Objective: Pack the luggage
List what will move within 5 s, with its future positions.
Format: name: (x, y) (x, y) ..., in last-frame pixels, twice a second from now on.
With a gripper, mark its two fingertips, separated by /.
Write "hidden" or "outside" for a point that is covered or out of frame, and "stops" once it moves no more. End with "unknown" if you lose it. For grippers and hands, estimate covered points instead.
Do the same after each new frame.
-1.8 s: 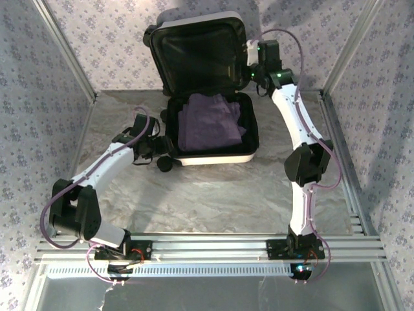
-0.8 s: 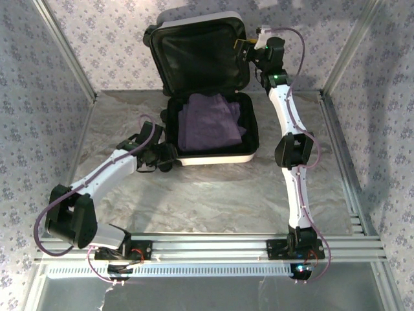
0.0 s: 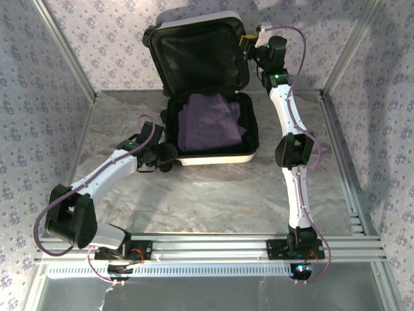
white wheeled hard-shell suitcase: (202, 91) (202, 92) (201, 93) (201, 98) (202, 111) (204, 119) (205, 122) (205, 123) (206, 123) (210, 125) (215, 130)
robot's left gripper: (160, 159)/(172, 154) (157, 159)/(169, 155) (142, 147)/(157, 142) (137, 146)/(152, 142) (135, 144)/(150, 139) (132, 139)/(149, 135) (137, 126)/(152, 121) (149, 112)/(162, 107) (161, 115)/(172, 110) (166, 123)/(179, 121) (182, 149)/(196, 148)
robot's right gripper: (242, 37)/(243, 37) (239, 38)/(240, 38) (240, 45)/(240, 45) (244, 60)/(244, 60) (250, 82)/(251, 82) (265, 98)/(274, 95) (257, 100)/(275, 98) (244, 105)/(260, 108) (240, 95)/(255, 98) (233, 96)/(248, 96) (220, 91)/(235, 88)

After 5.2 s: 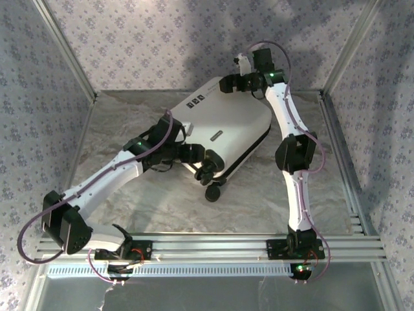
white wheeled hard-shell suitcase: (217, 132) (217, 132) (218, 132) (217, 133) (216, 133) (221, 133) (222, 136) (222, 137) (222, 137) (207, 135) (192, 133)
robot's left gripper: (189, 153)/(203, 153) (176, 111)/(191, 111) (172, 97)/(185, 96) (180, 108)/(190, 106) (178, 125)/(191, 125) (196, 155)/(210, 157) (211, 145)/(222, 152) (166, 116)/(183, 116) (174, 126)/(187, 123) (155, 129)/(170, 126) (144, 140)/(161, 136)
robot's right gripper: (219, 87)/(233, 84) (240, 84)/(256, 84) (252, 118)/(270, 122) (247, 123)/(265, 128) (238, 111)/(256, 113) (215, 98)/(233, 94) (198, 112)/(212, 107) (254, 112)/(272, 113) (251, 134)/(269, 137) (222, 125)/(241, 124) (213, 123)/(231, 121)

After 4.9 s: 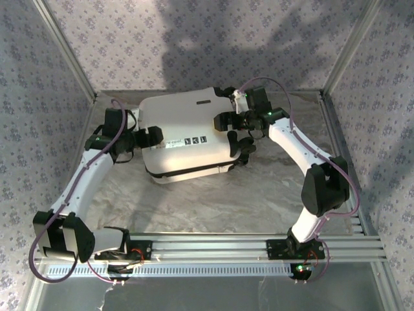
robot's left gripper: (144, 139)/(161, 135) (143, 137)/(160, 133) (142, 134)/(160, 129) (145, 120)/(165, 117) (144, 119)/(163, 116) (144, 120)/(163, 116) (144, 120)/(163, 117) (144, 120)/(163, 117) (145, 120)/(164, 117) stops
robot's right gripper: (214, 124)/(231, 122) (212, 118)/(231, 116) (209, 111)/(229, 109) (208, 100)/(227, 94) (213, 152)/(229, 142) (215, 171)/(225, 166) (214, 170)/(222, 165) (215, 165)/(221, 161) (220, 161)/(221, 161) (222, 160)/(222, 160) (237, 154)/(237, 154)

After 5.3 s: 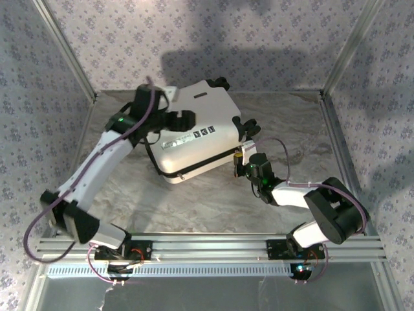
robot's left gripper: (174, 117)/(193, 119) (223, 104)/(239, 110) (246, 114)/(260, 122) (247, 117)/(260, 126) (249, 118)/(259, 128) (247, 122)/(254, 131) (249, 124)/(252, 128) (244, 129)/(246, 133) (241, 131)/(244, 134) (239, 131)/(242, 135) (237, 130)/(240, 134)
robot's right gripper: (236, 155)/(236, 155) (236, 156)/(237, 156) (238, 157)/(238, 157) (238, 157)/(238, 157) (238, 157)/(238, 157) (237, 158)/(237, 158) (239, 157)/(239, 157) (243, 159)/(243, 159) (227, 169)/(231, 166) (218, 166)/(225, 161) (221, 161)/(221, 161)

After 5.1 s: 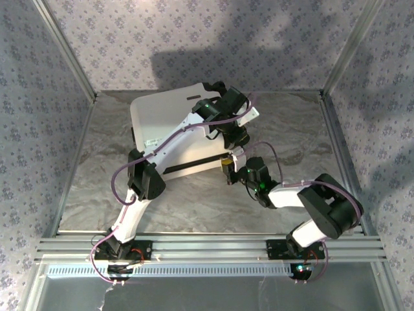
robot's left gripper: (237, 130)/(240, 134) (238, 130)/(241, 134) (238, 130)/(241, 134) (234, 125)/(241, 134) (238, 131)/(245, 143) (238, 131)/(243, 142) (239, 132)/(242, 137) (239, 131)/(243, 137) (236, 128)/(240, 134) (238, 131)/(242, 137) (238, 131)/(242, 137)
robot's right gripper: (222, 162)/(223, 162) (233, 158)/(233, 158) (237, 158)/(237, 158) (252, 156)/(253, 155) (253, 163)/(256, 161) (244, 169)/(249, 166) (233, 169)/(238, 167) (223, 161)/(230, 156) (222, 157)/(223, 157) (228, 158)/(229, 157) (238, 152)/(238, 152)

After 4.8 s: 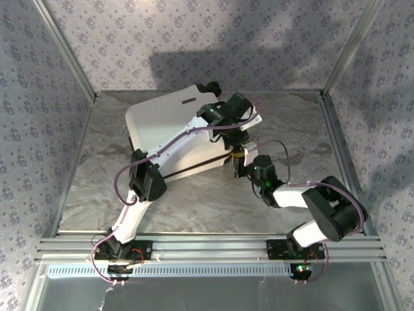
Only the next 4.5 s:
white wheeled hard-shell suitcase: (183, 131) (180, 139) (176, 146) (176, 146) (176, 146) (177, 143) (179, 139) (178, 133) stops
robot's left gripper: (239, 131)/(243, 137) (236, 144)/(239, 151) (227, 160)/(229, 167) (217, 130)/(225, 142) (125, 133)/(144, 130) (113, 153)/(130, 146) (130, 125)/(143, 118) (148, 96)/(160, 92) (150, 134)/(163, 132) (159, 161)/(168, 159)
robot's right gripper: (235, 155)/(236, 155) (245, 148)/(245, 148) (232, 164)/(234, 163) (234, 157)/(241, 153) (231, 141)/(246, 137) (214, 138)/(227, 135) (209, 138)/(221, 135) (215, 135)/(228, 131) (212, 159)/(222, 150) (208, 168)/(217, 160)

